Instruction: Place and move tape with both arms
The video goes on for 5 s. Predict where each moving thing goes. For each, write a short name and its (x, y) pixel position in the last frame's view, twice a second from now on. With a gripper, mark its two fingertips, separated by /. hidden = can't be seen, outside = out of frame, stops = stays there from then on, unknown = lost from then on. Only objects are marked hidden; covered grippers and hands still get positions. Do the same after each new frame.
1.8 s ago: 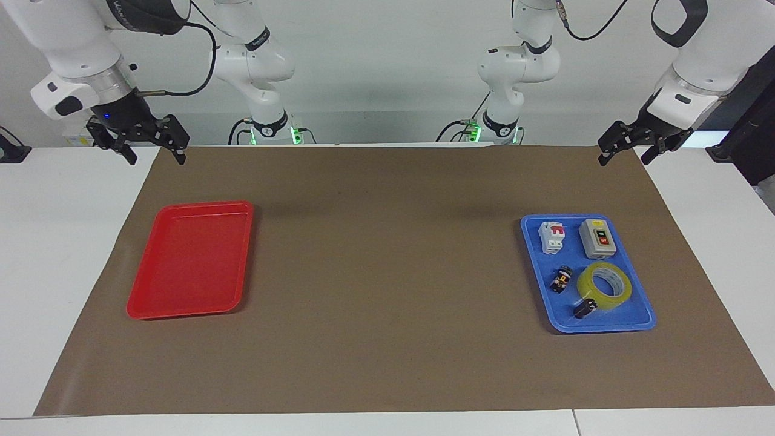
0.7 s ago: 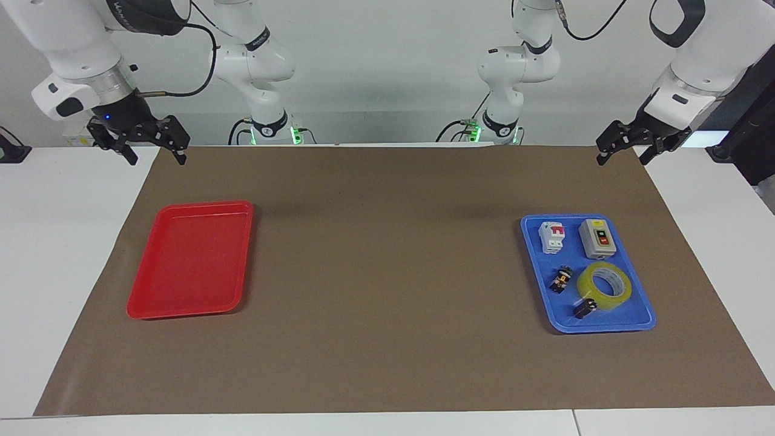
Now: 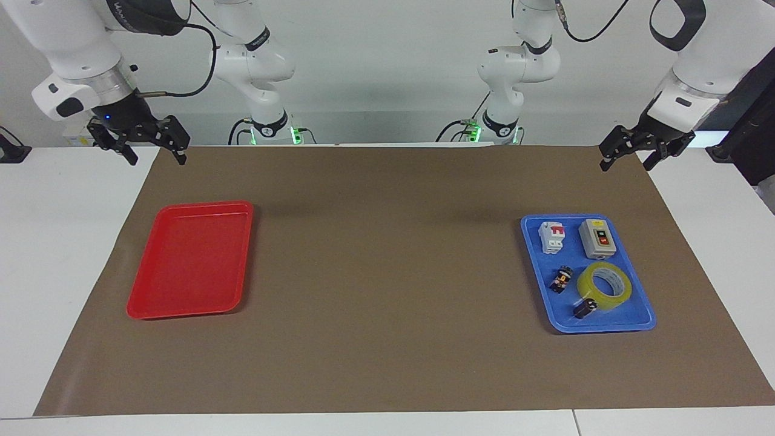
yellow tape roll: (604, 286) (604, 286) (604, 286) (604, 286) (602, 285) (605, 278) (590, 259) (512, 252) (437, 249) (392, 257) (387, 258)
robot's left gripper: (609, 167)/(649, 166) (619, 231)/(656, 227) (627, 271)/(662, 267) (608, 283)/(638, 279) (604, 284)/(626, 281) (613, 283)/(621, 282) (630, 248)/(638, 247) (524, 255)/(531, 254) (449, 250)/(457, 247) (404, 258)/(411, 256) (398, 262)/(412, 258)

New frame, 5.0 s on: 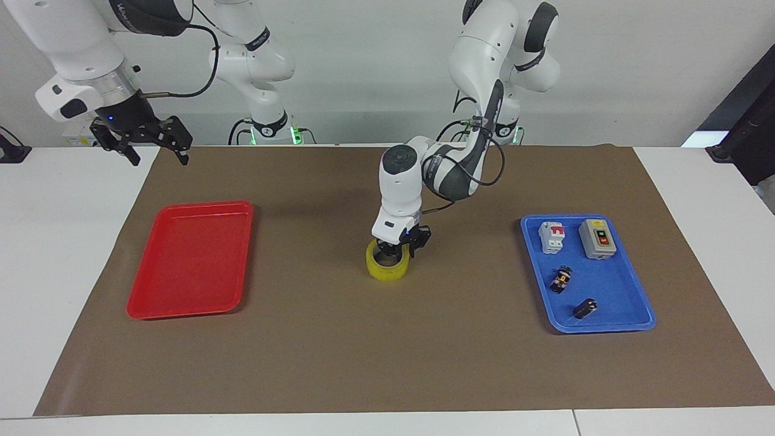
yellow tape roll: (387, 258) (387, 258) (387, 258) (387, 258) (387, 258) (387, 258) (377, 257) (266, 249) (198, 252) stops
robot's left gripper: (399, 261)/(411, 258) (429, 240)/(461, 229) (520, 215)/(554, 209) (597, 183)/(633, 179) (610, 168)/(647, 164) stops
robot's right gripper: (138, 161)/(183, 161) (144, 161)/(189, 160) (273, 209)/(314, 206) (330, 254)/(365, 252) (351, 261)/(385, 260) (356, 264)/(377, 264) (358, 259)/(366, 259) (235, 255)/(244, 254) (171, 261)/(180, 259) (172, 261)/(180, 259) (159, 257)/(186, 250)

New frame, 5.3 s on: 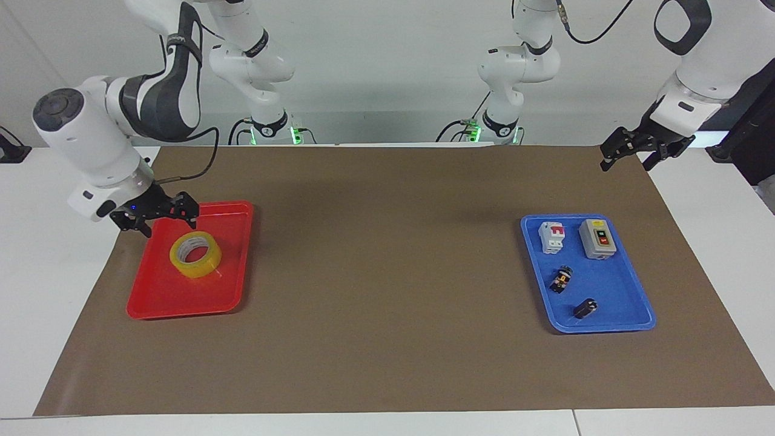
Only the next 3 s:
robot's right gripper: (150, 232)/(192, 225) (132, 174)/(177, 170) (120, 150)/(164, 148) (120, 151)/(164, 149) stops

